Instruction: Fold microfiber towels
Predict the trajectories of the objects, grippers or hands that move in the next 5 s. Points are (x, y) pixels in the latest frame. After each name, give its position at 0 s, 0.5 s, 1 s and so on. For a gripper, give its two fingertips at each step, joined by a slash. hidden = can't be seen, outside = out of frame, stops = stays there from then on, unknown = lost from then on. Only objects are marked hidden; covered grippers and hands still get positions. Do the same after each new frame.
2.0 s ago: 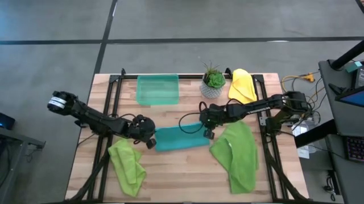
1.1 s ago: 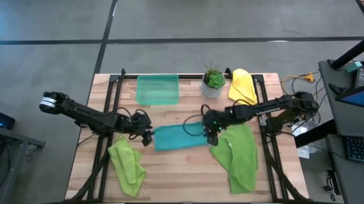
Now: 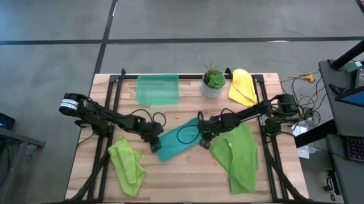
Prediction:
teal microfiber towel: (180, 139) (180, 139) (180, 139) (179, 139) (170, 142) (167, 143) (170, 144) (175, 143) stops
robot's left gripper: (160, 144)/(160, 144) (167, 137)/(167, 138) (194, 123)/(194, 123) (189, 118)/(189, 118) (168, 120)/(168, 120) (167, 133)/(167, 133) (172, 148)/(172, 148) (184, 142)/(184, 142) (173, 139)/(173, 139) (162, 155)/(162, 155) (167, 159)/(165, 163)
robot's right gripper: (203, 136)/(203, 135) (202, 131)/(202, 130) (209, 128)/(210, 127) (215, 122)/(215, 121) (212, 123)/(213, 122) (209, 124)/(210, 123) (209, 126)/(210, 125) (210, 133)/(210, 132) (200, 158)/(200, 155) (193, 167)/(191, 161) (192, 164)/(191, 161)

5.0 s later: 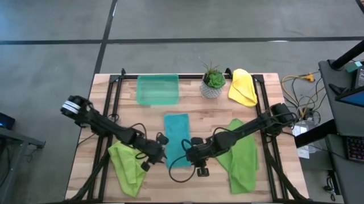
teal microfiber towel: (177, 141) (177, 141) (177, 141) (177, 141) (177, 141) (177, 141) (178, 142) (179, 139) (182, 143) (185, 147) (184, 147)
robot's left gripper: (167, 159)/(165, 163) (168, 163)/(166, 166) (167, 162)/(165, 165) (166, 163)/(166, 163) (167, 162)/(167, 162) (167, 162)/(167, 162) (168, 162)/(168, 162) (169, 161)/(169, 161) (169, 159)/(169, 159) (173, 164)/(173, 164) (172, 169)/(172, 169)
robot's right gripper: (192, 164)/(191, 161) (193, 163)/(193, 161) (193, 163)/(193, 161) (191, 166)/(190, 162) (193, 165)/(190, 158) (193, 164)/(190, 159) (191, 168)/(188, 163) (191, 162)/(191, 162) (193, 166)/(193, 166) (194, 168)/(194, 168) (196, 170)/(195, 169)

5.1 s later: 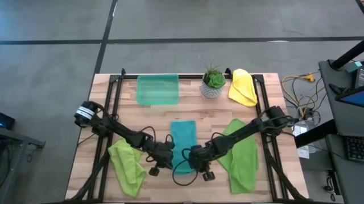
teal microfiber towel: (184, 147) (184, 147) (185, 148) (185, 148) (186, 148) (186, 147) (186, 146) (184, 151) stops
robot's left gripper: (172, 168)/(172, 169) (177, 158)/(175, 163) (177, 157)/(176, 162) (179, 168)/(178, 174) (181, 173)/(179, 178) (172, 171)/(172, 172) (174, 168)/(174, 168) (178, 178)/(178, 178) (177, 183)/(177, 183) (179, 175)/(179, 175) (176, 167)/(176, 167)
robot's right gripper: (197, 172)/(196, 170) (192, 163)/(192, 158) (196, 161)/(196, 158) (195, 171)/(195, 169) (196, 170)/(195, 167) (196, 170)/(195, 167) (195, 171)/(195, 168) (195, 173)/(194, 169) (197, 182)/(196, 178) (198, 180)/(197, 176) (195, 178)/(194, 174)

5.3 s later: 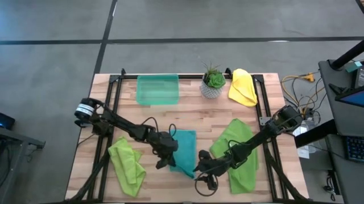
robot's left gripper: (176, 165)/(176, 165) (180, 160)/(180, 160) (180, 159)/(180, 159) (177, 166)/(177, 166) (182, 162)/(181, 168) (186, 158)/(186, 165) (181, 163)/(181, 170) (179, 160)/(180, 168) (175, 159)/(176, 168) (178, 161)/(179, 168) (175, 164)/(175, 164)
robot's right gripper: (195, 179)/(193, 171) (195, 177)/(193, 166) (195, 170)/(195, 167) (196, 170)/(196, 170) (195, 169)/(195, 169) (194, 167)/(194, 167) (193, 163)/(193, 163) (193, 161)/(193, 161) (193, 160)/(193, 160) (194, 161)/(194, 161) (195, 163)/(195, 163)

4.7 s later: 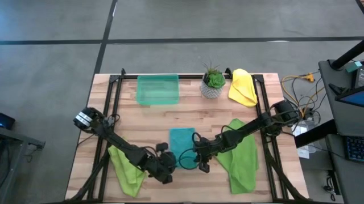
teal microfiber towel: (183, 148) (183, 148) (183, 146) (183, 144) (182, 141) (182, 142) (185, 149) (189, 159) (190, 159) (188, 155) (188, 154)
robot's left gripper: (176, 161)/(177, 165) (175, 164)/(175, 164) (173, 159)/(173, 159) (172, 147)/(172, 147) (172, 139)/(172, 139) (174, 153)/(174, 153) (172, 172)/(172, 172) (173, 170)/(173, 170) (173, 166)/(173, 166) (174, 161)/(174, 161) (172, 150)/(172, 150)
robot's right gripper: (194, 161)/(194, 161) (196, 166)/(196, 166) (195, 156)/(195, 156) (194, 144)/(194, 144) (193, 136)/(193, 136) (196, 151)/(196, 151) (202, 172)/(202, 172) (201, 169)/(201, 169) (197, 159)/(197, 159) (195, 152)/(195, 152) (194, 153)/(194, 153)

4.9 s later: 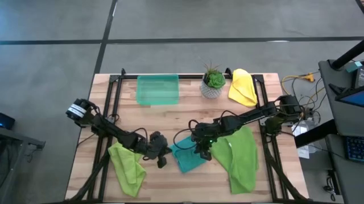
teal microfiber towel: (188, 154) (188, 154) (187, 152) (186, 147) (185, 144) (185, 143) stops
robot's left gripper: (172, 150)/(172, 150) (171, 150)/(171, 150) (172, 150)/(172, 150) (172, 150)/(172, 150) (172, 150)/(172, 150) (172, 148)/(172, 148) (175, 144)/(175, 144) (177, 137)/(180, 143) (177, 142)/(178, 144) (177, 144)/(177, 144) (176, 145)/(176, 145)
robot's right gripper: (195, 153)/(195, 153) (194, 152)/(194, 152) (191, 146)/(191, 146) (189, 142)/(189, 142) (187, 137)/(187, 137) (187, 137)/(187, 137) (190, 137)/(190, 137) (190, 139)/(190, 138) (190, 138)/(190, 138) (187, 135)/(187, 135) (187, 130)/(187, 127)

